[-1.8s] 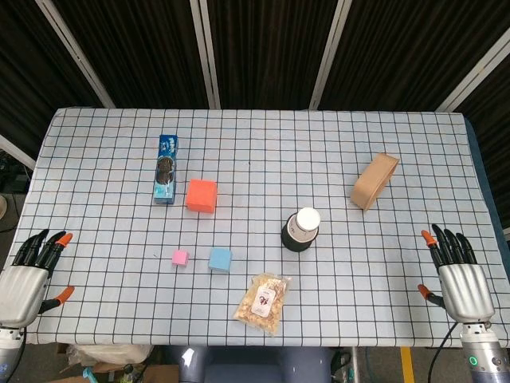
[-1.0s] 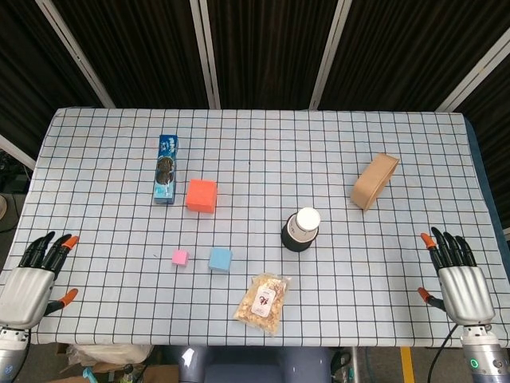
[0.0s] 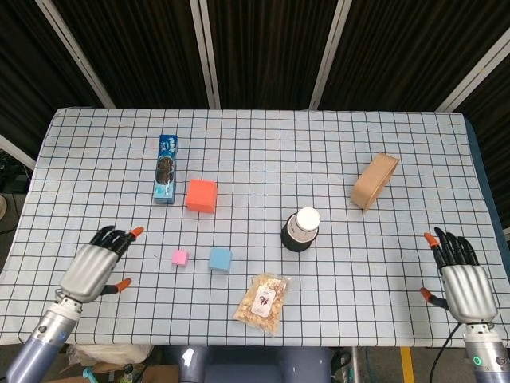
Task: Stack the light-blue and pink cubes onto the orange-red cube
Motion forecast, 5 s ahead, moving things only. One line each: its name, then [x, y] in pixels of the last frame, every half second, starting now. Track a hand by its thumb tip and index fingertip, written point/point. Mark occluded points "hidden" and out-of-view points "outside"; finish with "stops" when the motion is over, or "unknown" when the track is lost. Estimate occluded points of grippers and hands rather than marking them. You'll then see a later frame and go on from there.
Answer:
light-blue cube: [220, 260] [220, 260] [220, 260] [220, 260] [220, 260] [220, 260] [221, 260] [222, 260] [215, 248] [197, 217] [182, 190]
left robot hand: [130, 280]/[142, 229] [163, 282]/[176, 237] [190, 280]/[202, 240] [202, 275]/[214, 238] [208, 273]/[218, 239] [211, 272]/[221, 242] [213, 271]/[222, 244] [214, 269]/[222, 246] [208, 257]/[215, 233] [191, 228]/[195, 203] [178, 202]/[178, 176]

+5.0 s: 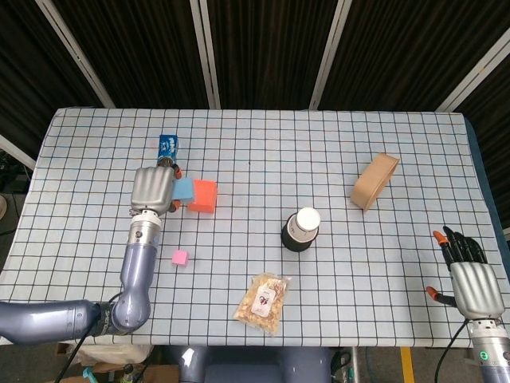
light-blue cube: [182, 190] [185, 184] [191, 186] [196, 187] stops
left robot hand: [178, 202]/[178, 176] [180, 195]/[182, 170] [185, 196]/[188, 172] [189, 197]/[193, 173] [191, 198]/[195, 174] [191, 199]/[195, 175] [191, 199]/[195, 176] [190, 198]/[194, 175] [191, 197]/[195, 173] [192, 197]/[196, 169] [191, 199]/[197, 167]

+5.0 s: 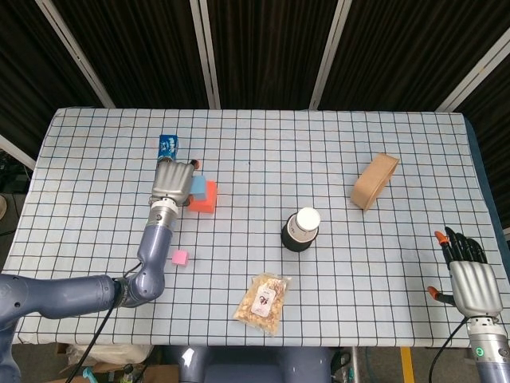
left robot hand: [191, 199]/[197, 167] [191, 199]/[197, 167] [190, 201]/[198, 167] [174, 218]/[182, 183] [152, 251]/[160, 217] [156, 271]/[164, 240] [166, 271]/[175, 243] [173, 270]/[181, 245] stops

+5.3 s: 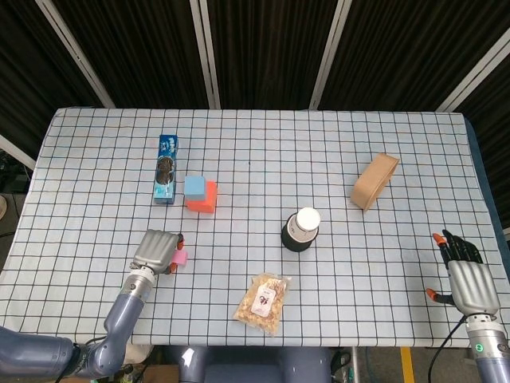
pink cube: [179, 258] [178, 251] [187, 218] [190, 187] [185, 178] [188, 176] [188, 178] stops
left robot hand: [175, 265]/[180, 248] [173, 259]/[178, 242] [183, 227]/[185, 209] [187, 196]/[187, 177] [184, 186]/[182, 169] [186, 184]/[186, 167] stops

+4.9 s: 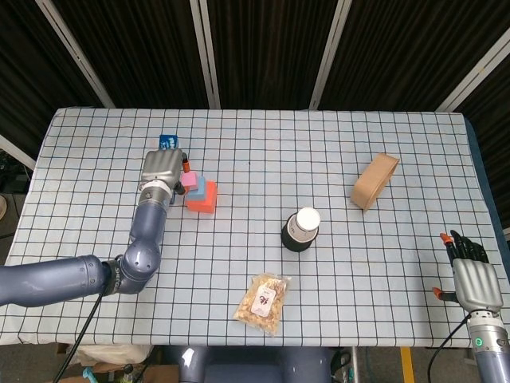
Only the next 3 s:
left robot hand: [186, 188]/[186, 171] [188, 189]/[188, 172] [188, 190]/[189, 172] [185, 187]/[186, 167] [175, 181]/[177, 159] [145, 217]/[152, 180] [105, 261]/[111, 213]

